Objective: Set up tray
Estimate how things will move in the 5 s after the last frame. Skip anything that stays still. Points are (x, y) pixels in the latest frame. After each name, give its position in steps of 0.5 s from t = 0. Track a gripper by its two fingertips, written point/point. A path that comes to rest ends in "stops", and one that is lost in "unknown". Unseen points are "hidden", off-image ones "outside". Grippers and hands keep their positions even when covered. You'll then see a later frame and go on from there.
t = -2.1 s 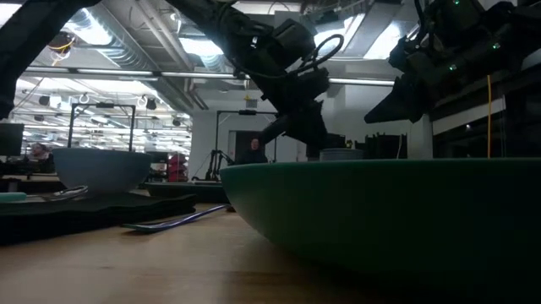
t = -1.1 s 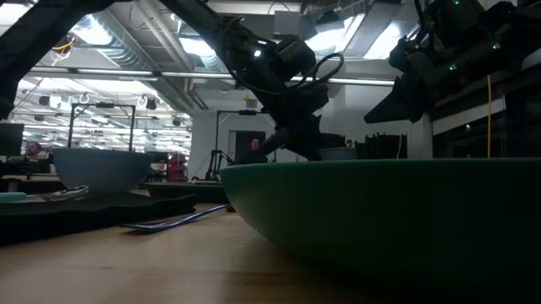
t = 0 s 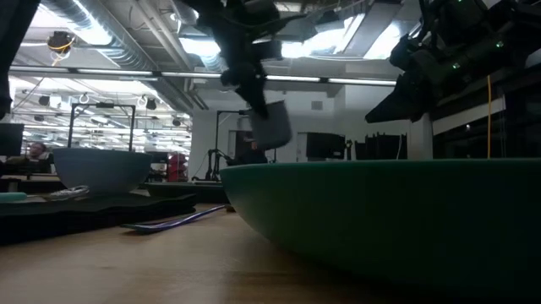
gray mug: (269, 127) (236, 144) (224, 161) (222, 165) (222, 169) stops
robot's left gripper: (262, 115)/(262, 115) (237, 134)/(237, 134) (226, 152)/(226, 152) (225, 154)/(225, 154) (226, 160)/(226, 160) (224, 160)/(224, 160) (225, 160)/(225, 160) (225, 159)/(225, 160) (231, 136)/(231, 136) (235, 86)/(235, 86) (247, 87)/(247, 87)
robot's right gripper: (367, 119)/(367, 120) (364, 113)/(364, 114) (360, 105)/(360, 106) (357, 100)/(357, 100) (356, 99)/(356, 99) (357, 99)/(356, 100) (357, 99)/(356, 100) (357, 99)/(356, 100) (357, 99)/(356, 100) (358, 101)/(357, 102) (359, 105)/(359, 106)

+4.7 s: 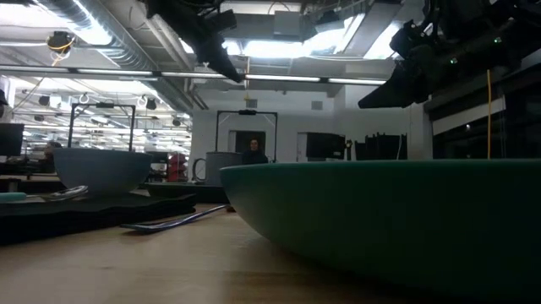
robot's left gripper: (238, 81)/(238, 81) (250, 83)/(250, 83) (237, 76)/(237, 76) (217, 48)/(217, 48) stops
robot's right gripper: (359, 105)/(359, 105) (361, 107)/(361, 107) (376, 106)/(375, 107) (415, 86)/(415, 87) (479, 105)/(479, 105) (503, 141)/(503, 141) (492, 144)/(492, 145) (494, 163)/(492, 171) (490, 187)/(488, 194) (503, 207)/(499, 213) (501, 208)/(500, 211)

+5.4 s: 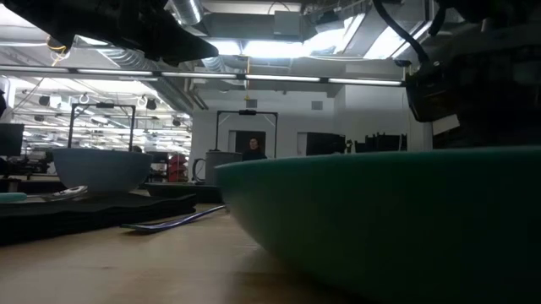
green plate: (419, 216) (419, 188) (394, 161) (344, 149) (301, 130) (274, 134) (256, 155) (247, 166) (246, 170) (243, 174) (239, 178)
robot's left gripper: (217, 52)/(217, 51) (216, 54)/(216, 54) (218, 47)/(218, 47) (215, 51)/(215, 51) (180, 55)/(180, 55) (177, 66)/(177, 66) (178, 59)/(178, 59) stops
robot's right gripper: (492, 204)/(492, 205) (467, 164)/(467, 165) (423, 135)/(424, 135) (368, 128)/(368, 128) (338, 126)/(338, 126) (313, 129)/(314, 130) (302, 151)/(303, 151) (296, 163)/(296, 163) (298, 166)/(299, 166) (296, 168)/(297, 169) (293, 175)/(293, 176)

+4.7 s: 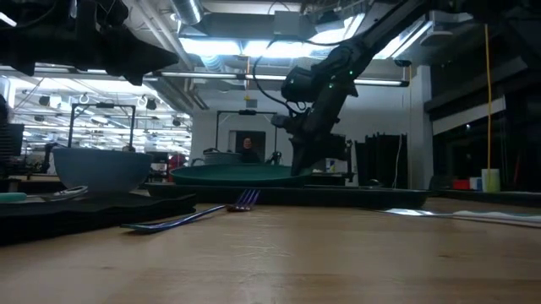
robot's left gripper: (177, 58)/(177, 58) (177, 58)/(177, 58) (177, 58)/(177, 58) (177, 59)/(177, 59) (175, 72)/(175, 71) (178, 77)/(178, 77) (159, 101)/(159, 101) (130, 112)/(130, 112) (119, 116)/(119, 115) (120, 116)/(122, 115) (112, 140)/(117, 141)
robot's right gripper: (294, 175)/(294, 175) (292, 175)/(293, 176) (291, 175)/(295, 176) (293, 156)/(296, 158) (309, 127)/(310, 128) (331, 124)/(331, 124) (340, 105)/(340, 106) (342, 107)/(342, 108) (342, 109)/(342, 109) (343, 111)/(343, 112) (343, 115)/(343, 116)

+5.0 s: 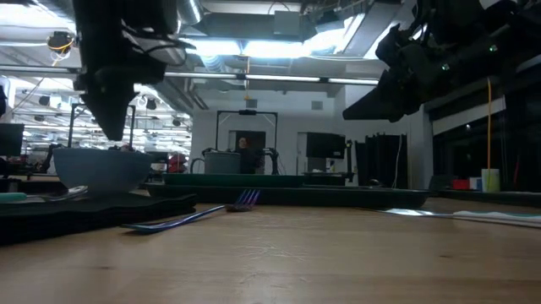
light blue bowl: (102, 171) (102, 171) (101, 171) (101, 170) (117, 153) (156, 135) (183, 141) (218, 149) (232, 155) (232, 159) (233, 164)
robot's left gripper: (112, 140)/(117, 141) (109, 156)/(113, 159) (108, 157)/(109, 159) (107, 158)/(107, 158) (120, 141)/(120, 141) (151, 115)/(151, 115) (173, 135)/(173, 135) (218, 129)/(218, 129) (218, 147)/(218, 147) (218, 148)/(218, 148) (225, 146)/(224, 147)
robot's right gripper: (343, 115)/(343, 116) (340, 137)/(340, 138) (338, 135)/(338, 136) (337, 135)/(337, 136) (337, 135)/(337, 136) (337, 133)/(337, 134) (334, 128)/(334, 129) stops

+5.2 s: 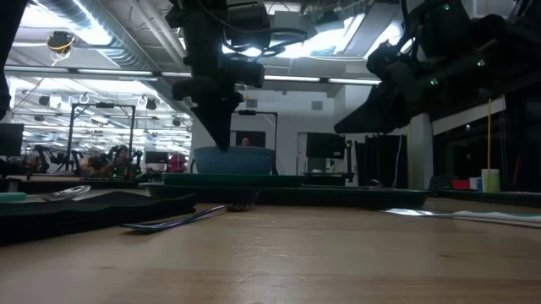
robot's left gripper: (225, 146)/(224, 147) (224, 142)/(223, 142) (225, 85)/(225, 85) (193, 78)/(193, 78) (169, 64)/(169, 64) (158, 66)/(158, 66) (140, 58)/(140, 58) outside outside outside outside
robot's right gripper: (335, 130)/(335, 130) (335, 130)/(335, 131) (335, 130)/(335, 131) (340, 138)/(340, 139) (338, 131)/(338, 132) (337, 129)/(337, 130) (335, 124)/(335, 125) (331, 115)/(331, 116) (331, 114)/(331, 116) (332, 118)/(332, 120) (332, 118)/(332, 120)

